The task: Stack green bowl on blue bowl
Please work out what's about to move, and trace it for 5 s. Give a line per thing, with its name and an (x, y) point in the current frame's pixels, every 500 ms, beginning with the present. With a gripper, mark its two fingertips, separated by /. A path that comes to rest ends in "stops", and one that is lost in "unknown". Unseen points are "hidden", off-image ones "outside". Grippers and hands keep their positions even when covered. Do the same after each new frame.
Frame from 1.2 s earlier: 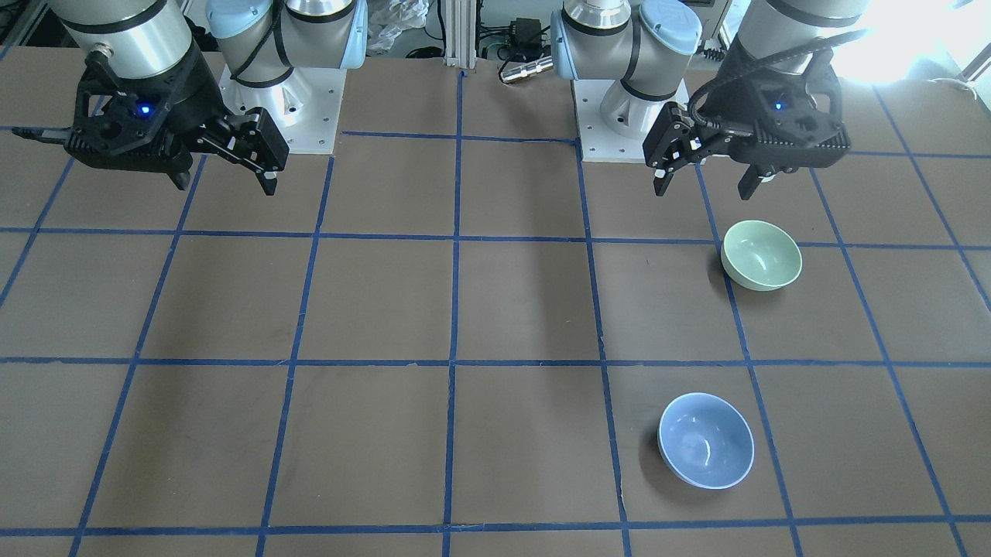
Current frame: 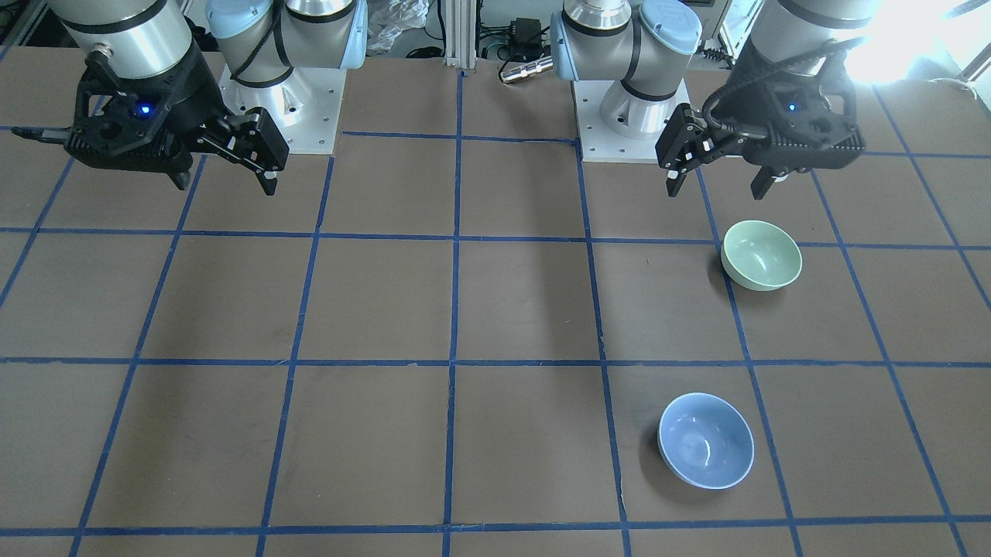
green bowl: (762, 255) (762, 255) (762, 255) (762, 255) (759, 254) (756, 252) (759, 279) (763, 313) (749, 368) (732, 416) (724, 434)
robot's left gripper: (750, 197)/(673, 194) (809, 224)/(742, 219) (846, 261)/(790, 253) (832, 263)/(783, 255) (812, 262)/(770, 254) (785, 259)/(781, 259) (803, 261)/(801, 261) (803, 296)/(800, 296) (786, 367)/(783, 367) (767, 416)/(765, 416) (755, 428)/(752, 428)

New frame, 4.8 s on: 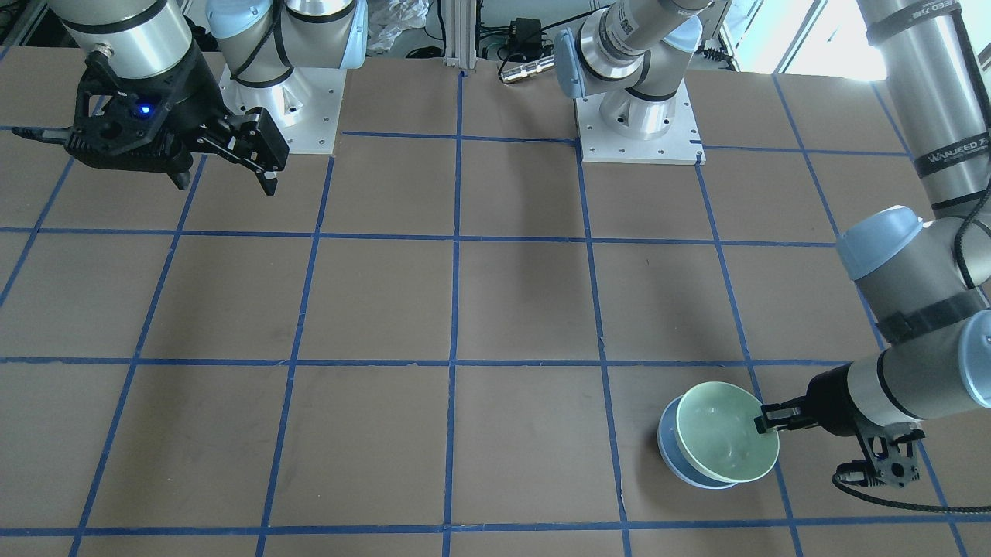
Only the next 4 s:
robot's left gripper: (760, 425)/(758, 425) (754, 430)/(750, 430) (779, 428)/(734, 431) (761, 368)/(694, 370) (720, 250)/(644, 248) (714, 209)/(637, 206) stops

